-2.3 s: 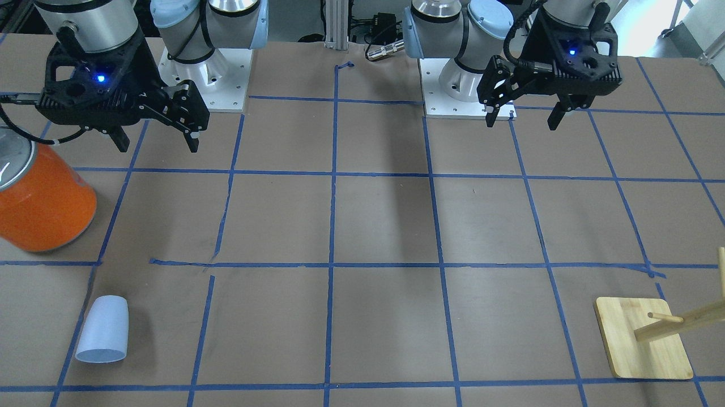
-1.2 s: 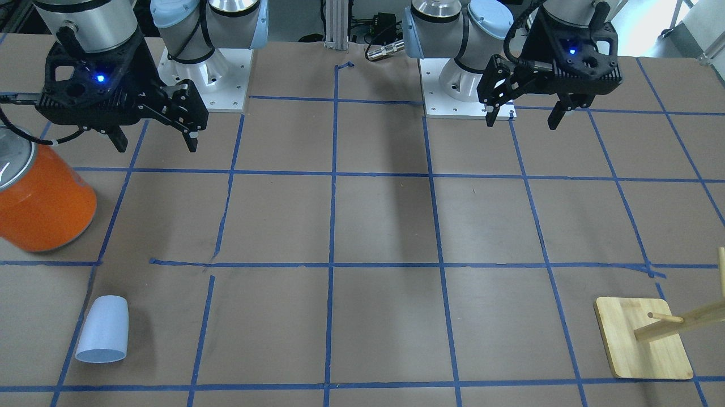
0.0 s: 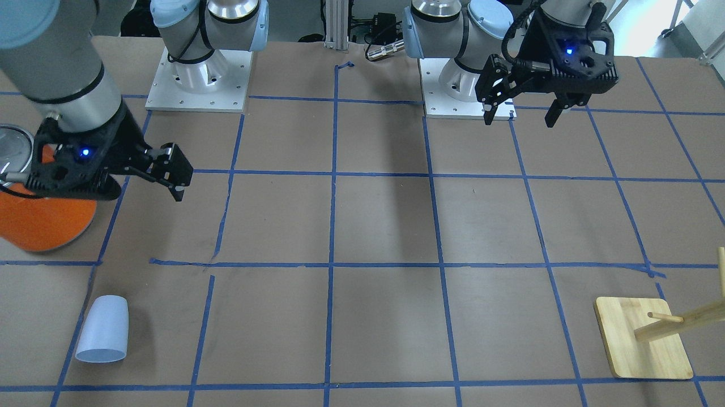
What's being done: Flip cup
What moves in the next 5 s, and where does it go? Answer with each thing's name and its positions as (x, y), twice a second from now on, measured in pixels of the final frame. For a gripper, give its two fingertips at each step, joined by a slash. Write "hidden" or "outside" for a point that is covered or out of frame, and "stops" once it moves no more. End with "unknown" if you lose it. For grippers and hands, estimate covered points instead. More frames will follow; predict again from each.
light blue cup: (103, 330) (103, 330) (104, 330) (114, 332) (125, 333) (140, 334) (261, 310) (326, 296) (342, 288) (350, 282) (358, 276)
robot's right gripper: (177, 193)/(116, 190) (133, 271)/(79, 266) (126, 313)/(74, 313) (127, 325)/(77, 330) (126, 328)/(84, 333) (163, 319)/(120, 331) (268, 287)/(233, 313) (331, 274)/(314, 307) (354, 272)/(352, 304) (361, 263)/(364, 294) (358, 259)/(361, 290)

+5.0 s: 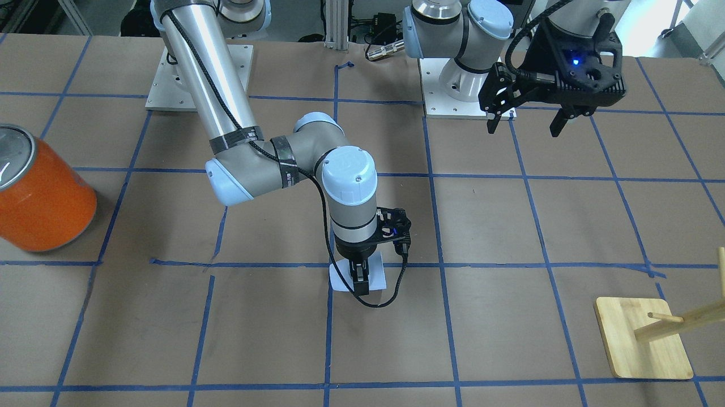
robot's left gripper: (549, 134)/(491, 132) (549, 134)/(491, 131) (548, 132)/(491, 129) (541, 129)/(485, 125) (517, 144)/(466, 137) (482, 192)/(441, 182) (453, 231)/(423, 222) (427, 263)/(404, 254) (405, 275)/(387, 266) (380, 272)/(364, 264) (369, 269)/(354, 263)
robot's right gripper: (358, 259)/(361, 290) (356, 252)/(358, 289) (354, 238)/(355, 276) (336, 184)/(329, 224) (280, 116)/(247, 152) (247, 104)/(191, 126) (246, 102)/(184, 108) (215, 110)/(152, 111) (203, 108)/(140, 106) (198, 94)/(135, 91) (195, 98)/(131, 94)

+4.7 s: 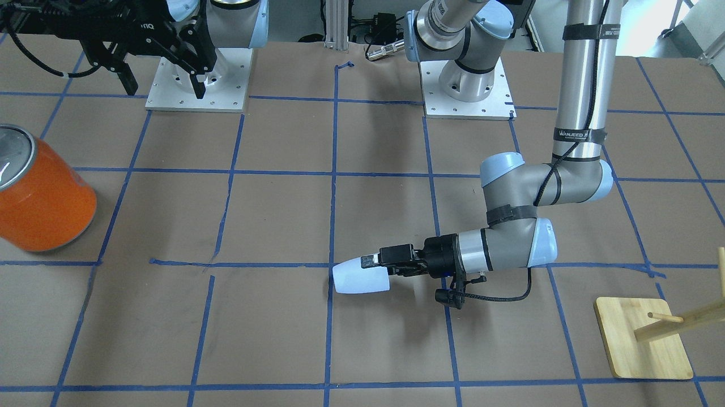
light blue cup: (361, 276) (359, 276) (357, 277) (363, 281) (376, 288) (411, 296) (459, 305) (508, 315) (526, 319) (520, 320) (518, 320)
robot's left gripper: (375, 271)/(360, 263) (366, 269)/(351, 263) (355, 270)/(352, 269) (356, 273)/(355, 273) (377, 288)/(375, 288) (420, 290)/(418, 290) (482, 286)/(480, 286) (520, 301)/(518, 301) (522, 312)/(520, 311) (509, 312)/(507, 312) (506, 317)/(503, 317)
robot's right gripper: (198, 94)/(136, 91) (192, 103)/(128, 100) (192, 112)/(127, 108) stops

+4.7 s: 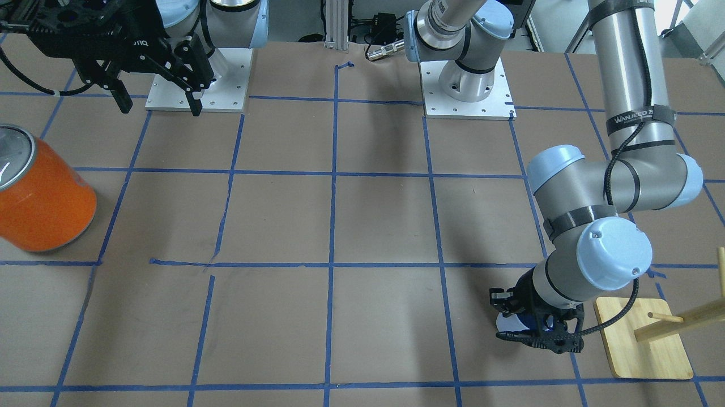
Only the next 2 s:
robot's left gripper: (507, 313)/(504, 313) (505, 318)/(501, 317) (524, 315)/(493, 313) (535, 279)/(489, 276) (534, 192)/(479, 190)

